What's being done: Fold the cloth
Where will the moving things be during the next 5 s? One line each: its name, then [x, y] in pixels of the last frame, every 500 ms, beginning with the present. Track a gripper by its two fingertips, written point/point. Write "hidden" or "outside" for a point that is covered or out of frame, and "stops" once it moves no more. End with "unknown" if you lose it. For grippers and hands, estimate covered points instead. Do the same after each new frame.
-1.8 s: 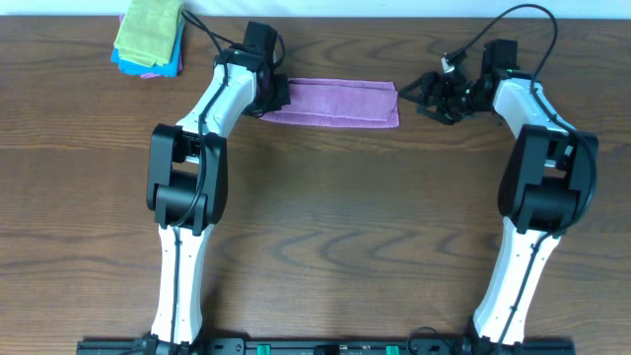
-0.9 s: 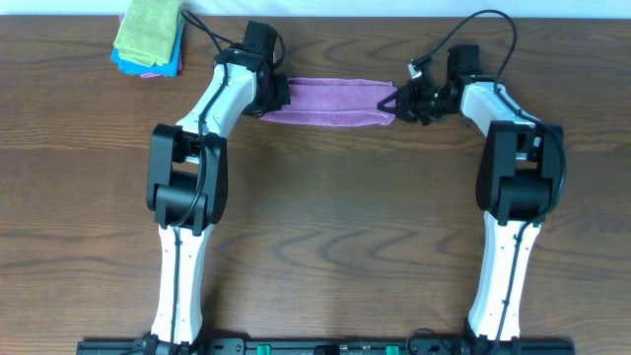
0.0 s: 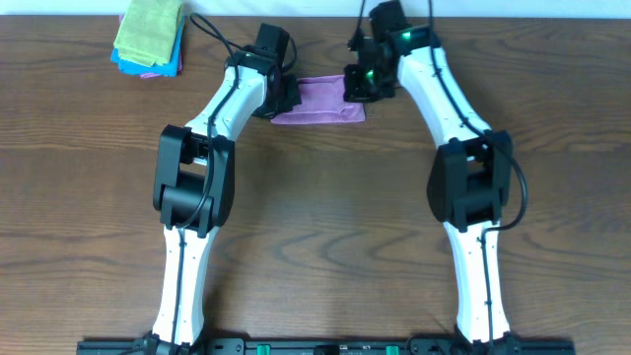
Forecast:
robot's left gripper: [287, 106]/[288, 106] [299, 104]/[300, 104] [316, 107]/[317, 107] [295, 91]/[296, 91] [289, 84]/[289, 84] [289, 104]/[290, 104] [292, 106]/[292, 106] [296, 105]/[296, 105] [268, 60]/[269, 59] [216, 54]/[217, 54] [168, 48]/[169, 47]
robot's right gripper: [345, 98]/[345, 98] [339, 99]/[339, 99] [341, 99]/[341, 99] [346, 98]/[346, 98] [346, 98]/[346, 98] [353, 95]/[353, 95] [331, 96]/[331, 96] [331, 94]/[331, 94] [329, 87]/[329, 87] [321, 91]/[321, 91] [309, 91]/[309, 91]

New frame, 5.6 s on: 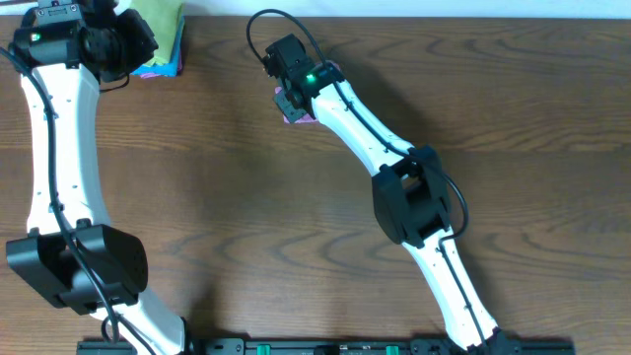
robot's left gripper: [150, 45]/[151, 44] [136, 39]/[137, 38] [180, 73]/[201, 59] [266, 95]/[294, 77] [262, 100]/[292, 80] [278, 109]/[307, 89] [291, 111]/[320, 92] [286, 112]/[314, 91] [270, 99]/[297, 78] [282, 103]/[307, 82] [300, 102]/[301, 101]
robot's right gripper: [289, 104]/[302, 94] [250, 108]/[280, 85] [343, 33]/[389, 13] [385, 62]/[385, 62] [366, 78]/[366, 78] [352, 89]/[352, 89] [324, 105]/[324, 105] [350, 104]/[350, 104] [355, 99]/[355, 99] stops

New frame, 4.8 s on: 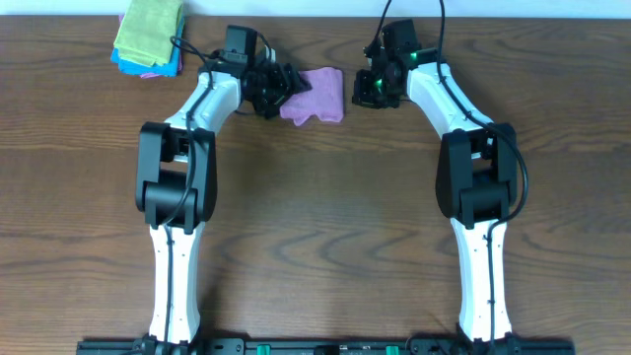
purple cloth: [314, 96] [303, 71] [260, 14] [192, 1] hidden [152, 5] [147, 13] [142, 21] [138, 27] stops
robot's left gripper: [293, 104]/[309, 90] [290, 88]/[291, 87] outside outside outside outside [121, 36]/[129, 20] [99, 51]/[116, 12] [87, 88]/[109, 52] [72, 54]/[127, 25] [89, 205]/[165, 197]
robot's right gripper: [354, 99]/[354, 99] [368, 87]/[368, 87] [390, 67]/[390, 67] [391, 69]/[391, 69] [384, 74]/[384, 74] [383, 77]/[383, 77] [377, 78]/[377, 78] [367, 81]/[367, 81] [360, 81]/[379, 80] [402, 60]/[463, 48] [460, 214]/[531, 190]

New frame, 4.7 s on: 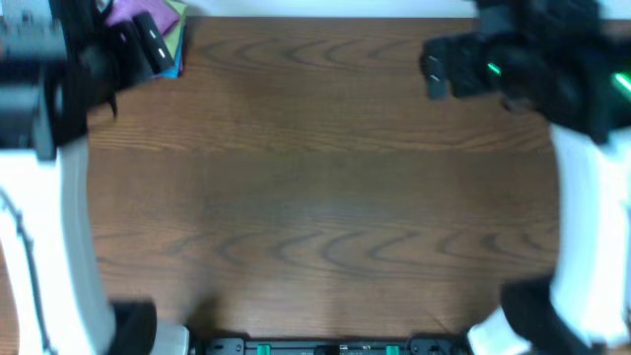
robot's left gripper: [93, 69]/[160, 48] [105, 239]/[171, 230] [151, 235]/[206, 227] [144, 269]/[200, 260] [121, 223]/[175, 208] [143, 231]/[193, 220] [146, 236]/[195, 225] stops
robot's right gripper: [428, 69]/[497, 54] [444, 250]/[505, 224] [416, 254]/[468, 229] [419, 282]/[468, 260] [419, 287]/[468, 265] [419, 287]/[468, 265] [419, 287]/[468, 265] [419, 287]/[468, 265] [430, 250]/[486, 229] [433, 263]/[483, 242] [429, 267]/[477, 246]

